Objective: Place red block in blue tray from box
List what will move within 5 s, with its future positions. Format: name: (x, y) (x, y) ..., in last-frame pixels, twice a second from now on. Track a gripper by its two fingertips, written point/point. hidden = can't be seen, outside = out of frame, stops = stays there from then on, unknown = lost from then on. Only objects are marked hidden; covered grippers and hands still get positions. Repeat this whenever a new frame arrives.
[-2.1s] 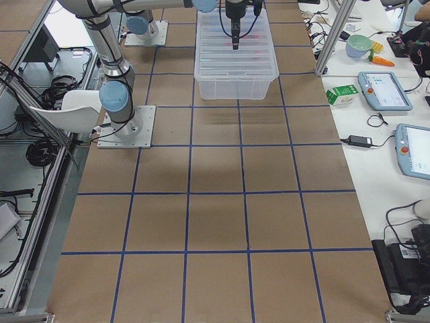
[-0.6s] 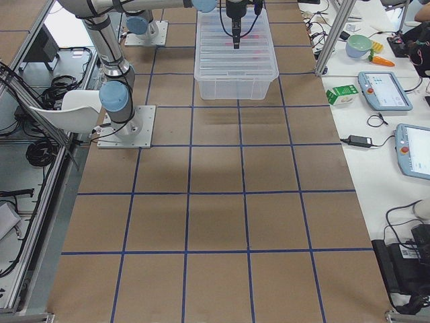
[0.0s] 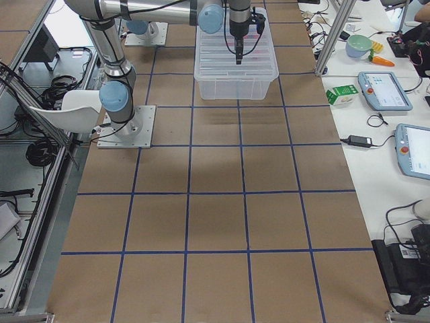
clear plastic box lid: (236, 42) (236, 43) (236, 43) (236, 45) (236, 50) (236, 56) (236, 62) (236, 67) (235, 70) (235, 74) (235, 75)
robot's right gripper: (238, 54)/(239, 67) (239, 73)/(239, 87) (239, 75)/(239, 89) (239, 80)/(241, 94) (240, 86)/(243, 99) (240, 92)/(243, 106) (240, 98)/(243, 112) (239, 104)/(244, 119) (238, 110)/(243, 124) (237, 114)/(243, 128) (236, 116)/(242, 131)

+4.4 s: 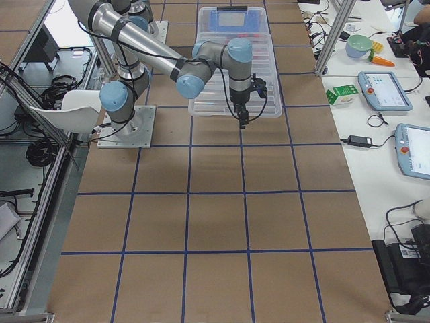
robot's left gripper: outside outside (223, 4)/(222, 12) (221, 13)/(219, 21) (222, 19)/(219, 27) (224, 24)/(221, 32) (226, 32)/(223, 40) (227, 37)/(225, 45) (227, 41)/(226, 45) (231, 37)/(230, 41) (235, 19)/(234, 22)
robot's right gripper: (237, 113)/(243, 128) (237, 116)/(242, 131) (236, 117)/(241, 132) (236, 108)/(240, 123) (232, 88)/(236, 104) (226, 74)/(228, 90) (234, 52)/(234, 67) (246, 40)/(245, 54) stops

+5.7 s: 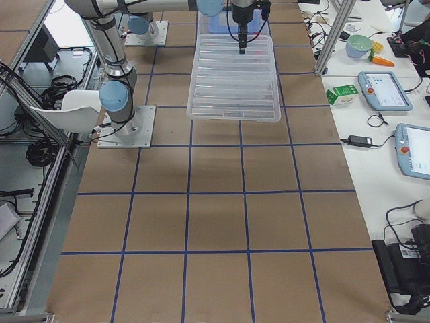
robot's left gripper: outside outside outside (230, 7)/(230, 9) (229, 13)/(229, 15) (230, 17)/(230, 19) (230, 19)/(230, 22) (230, 15)/(231, 21) (232, 3)/(232, 10) outside outside
robot's right gripper: (242, 39)/(242, 53) (242, 39)/(243, 53) (243, 39)/(243, 53) (243, 40)/(243, 53) (244, 41)/(244, 55) (245, 57)/(247, 72) (240, 92)/(242, 110) (232, 119)/(235, 137) (229, 123)/(231, 140) (227, 122)/(229, 140) (228, 120)/(229, 138)

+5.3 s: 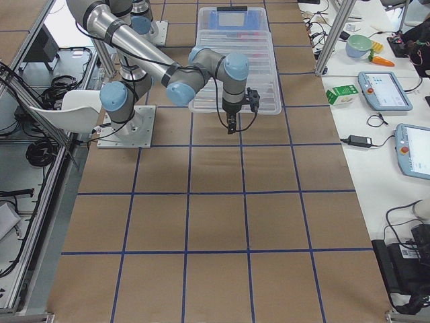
clear plastic box lid: (235, 71) (236, 67) (236, 62) (236, 55) (236, 48) (236, 44) stops
robot's right gripper: (229, 116)/(230, 133) (230, 110)/(231, 127) (232, 102)/(233, 119) (235, 94)/(234, 109) (235, 86)/(235, 101) (236, 79)/(235, 93) (239, 76)/(238, 91) (235, 60)/(235, 74) (228, 51)/(227, 65) (229, 39)/(228, 53) (235, 37)/(233, 51)

